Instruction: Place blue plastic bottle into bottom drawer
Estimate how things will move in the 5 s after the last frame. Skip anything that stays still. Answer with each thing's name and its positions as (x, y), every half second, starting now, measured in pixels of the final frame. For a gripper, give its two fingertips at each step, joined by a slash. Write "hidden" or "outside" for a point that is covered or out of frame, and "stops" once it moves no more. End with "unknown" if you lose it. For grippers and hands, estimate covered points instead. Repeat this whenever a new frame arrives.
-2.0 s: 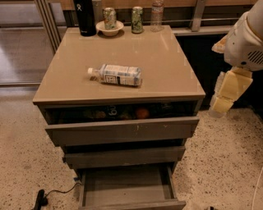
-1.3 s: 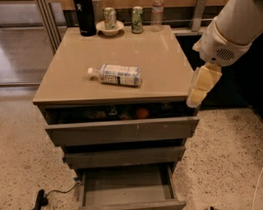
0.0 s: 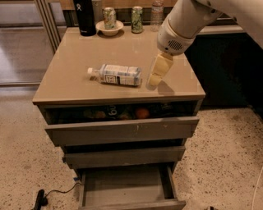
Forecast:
robot gripper with yellow fingers: (150, 88)/(159, 44) (147, 87)/(157, 45) (142, 86)/(153, 45) (135, 84)/(148, 45) (129, 81)/(142, 44) (125, 81)/(139, 45) (121, 84)/(134, 49) (120, 88)/(133, 54) (119, 92)/(131, 58) (119, 93)/(127, 66) (119, 88)/(125, 72)

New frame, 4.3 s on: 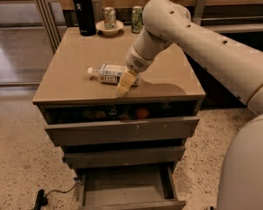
plastic tea bottle with blue and white label: (116, 75) (114, 76) (114, 76) (116, 75) (122, 75) (128, 77) (133, 84) (134, 87) (138, 93) (147, 102) (157, 110)
robot gripper with yellow fingers: (119, 95)/(129, 62) (119, 89)/(125, 72) (119, 87)/(124, 73) (122, 87)/(127, 73) (128, 87)/(133, 72) (133, 90)/(139, 74) (136, 100)/(142, 82) (137, 102)/(144, 84) (141, 108)/(150, 89) (152, 117)/(159, 95) (164, 126)/(169, 102)

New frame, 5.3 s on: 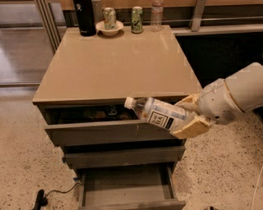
plastic tea bottle with blue and white label: (163, 116) (156, 129) (150, 143) (147, 145) (141, 151) (136, 159) (133, 164) (134, 166) (136, 170) (138, 175) (137, 179)
robot gripper with yellow fingers: (171, 132)/(176, 106) (164, 146)/(167, 120) (157, 159)/(159, 133) (155, 161)/(157, 135) (149, 167)/(150, 141) (145, 172)/(144, 148) (143, 176)/(141, 153) (143, 177)/(141, 155) (145, 181)/(143, 160) (146, 185)/(145, 165) (146, 189)/(143, 170)

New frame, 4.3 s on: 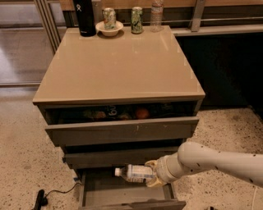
plastic tea bottle with blue and white label: (138, 174) (137, 178) (137, 181) (138, 184) (138, 187) (139, 188) (138, 189) (136, 189) (134, 189) stops
robot gripper with yellow fingers: (147, 184)/(145, 164) (146, 188)/(144, 168) (146, 191)/(143, 172) (145, 194)/(143, 176) (146, 196)/(144, 178) (146, 198)/(144, 180) (145, 198)/(143, 180) (143, 198)/(142, 181) (141, 198)/(140, 181) stops

